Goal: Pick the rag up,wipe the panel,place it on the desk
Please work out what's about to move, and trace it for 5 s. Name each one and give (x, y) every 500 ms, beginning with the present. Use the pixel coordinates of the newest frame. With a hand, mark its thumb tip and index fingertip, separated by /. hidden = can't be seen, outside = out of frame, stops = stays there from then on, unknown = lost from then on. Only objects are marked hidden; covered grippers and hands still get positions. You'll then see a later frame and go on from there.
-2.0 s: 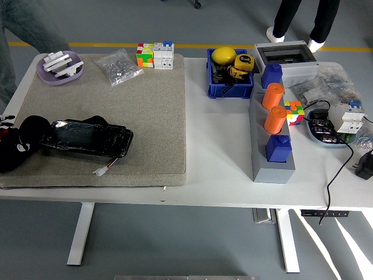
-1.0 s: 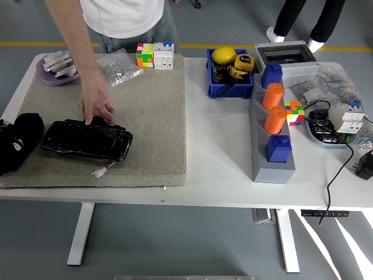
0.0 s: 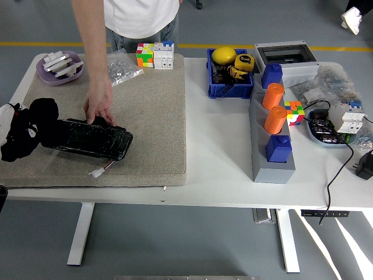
black cloth rag: (33, 129) (53, 133) (80, 138) (108, 145) (121, 150) (100, 143) (73, 136) (45, 134) (37, 133) (57, 134) (90, 139)
white and black robot hand: (37, 129)/(31, 113) (58, 133)/(55, 116) (87, 139)/(86, 121) (115, 147)/(117, 129) (129, 153)/(132, 134) (107, 144)/(107, 125) (78, 138)/(73, 120) (52, 135)/(46, 117) (44, 134)/(39, 116) (64, 135)/(60, 116) (96, 141)/(96, 122)
human hand on the right: (179, 1)/(181, 3) (184, 8)/(184, 11) (185, 10)/(184, 14) (185, 10)/(184, 14) (185, 8)/(183, 12) (183, 9)/(182, 13) (184, 10)/(182, 15) (184, 12)/(182, 15) outside outside outside

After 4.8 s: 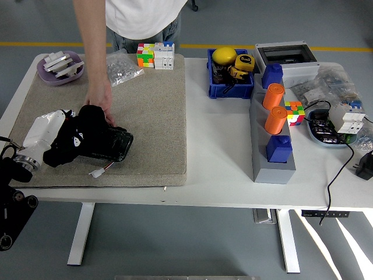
black cloth rag: (77, 136) (108, 144) (118, 146) (97, 140) (71, 136) (44, 134) (58, 134) (77, 135) (104, 142) (103, 142) (82, 137)
white and black robot hand: (83, 138)/(82, 119) (115, 146)/(118, 128) (125, 148)/(128, 129) (103, 142)/(104, 124) (76, 138)/(72, 120) (51, 136)/(45, 118) (65, 135)/(61, 117) (82, 136)/(82, 118) (110, 144)/(112, 125) (109, 145)/(111, 126) (87, 139)/(86, 121)
human hand on the right: outside outside outside outside outside outside outside (185, 13)/(183, 17) (186, 19)/(185, 23) stops

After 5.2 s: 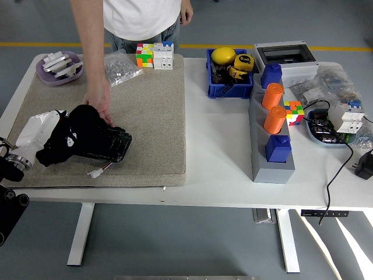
black cloth rag: (72, 135) (47, 134) (29, 133) (22, 136) (19, 138) stops
white and black robot hand: (76, 137)/(73, 119) (54, 135)/(49, 117) (33, 134)/(27, 116) (27, 136)/(20, 119) (24, 142)/(16, 123) (24, 147)/(18, 120) (19, 141)/(10, 108) (20, 122)/(5, 87) (36, 111)/(13, 76) (31, 113)/(8, 79) (29, 117)/(10, 84)

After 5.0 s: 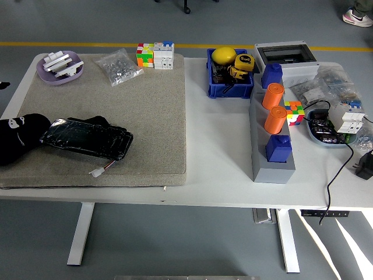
white and black robot hand: (29, 117)/(10, 84) (31, 113)/(10, 82) (31, 113)/(11, 83) (33, 110)/(13, 81) (36, 109)/(16, 81) (31, 110)/(11, 83) (26, 118)/(10, 93) (23, 121)/(8, 97) (20, 127)/(8, 101) (22, 124)/(10, 100) (27, 141)/(17, 117)

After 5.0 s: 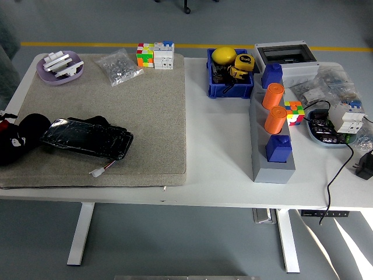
black cloth rag: (19, 138) (19, 138) (19, 138) (18, 137) (23, 129) (36, 123) (53, 127) (77, 133) (104, 139) (111, 141) (93, 137)
white and black robot hand: (27, 141)/(17, 117) (31, 142)/(23, 121) (28, 143)/(18, 124) (25, 141)/(16, 123) (28, 132)/(21, 114) (42, 125)/(37, 107) (58, 131)/(56, 112) (82, 136)/(81, 117) (109, 144)/(111, 124) (117, 145)/(118, 126) (98, 141)/(98, 121)
human hand on the left: outside (52, 40)/(63, 49) (84, 104)/(101, 115) (91, 123)/(110, 124) stops
human hand on the right: outside outside outside outside (170, 14)/(171, 17) (171, 23)/(172, 26) stops

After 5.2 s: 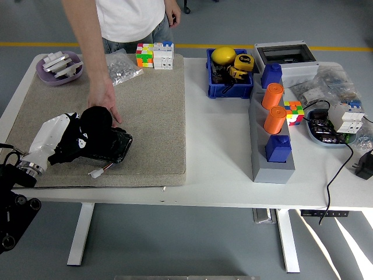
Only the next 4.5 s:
black cloth rag: (83, 135) (55, 131) (48, 129) (72, 131) (98, 137) (107, 138) (102, 137) (78, 133) (53, 130) (42, 129)
white and black robot hand: (87, 139)/(86, 120) (59, 133)/(56, 114) (53, 131)/(49, 112) (75, 134)/(73, 115) (102, 141)/(103, 122) (111, 142)/(113, 122) (106, 140)/(107, 121) (81, 136)/(80, 117) (55, 132)/(51, 113) (45, 131)/(40, 113)

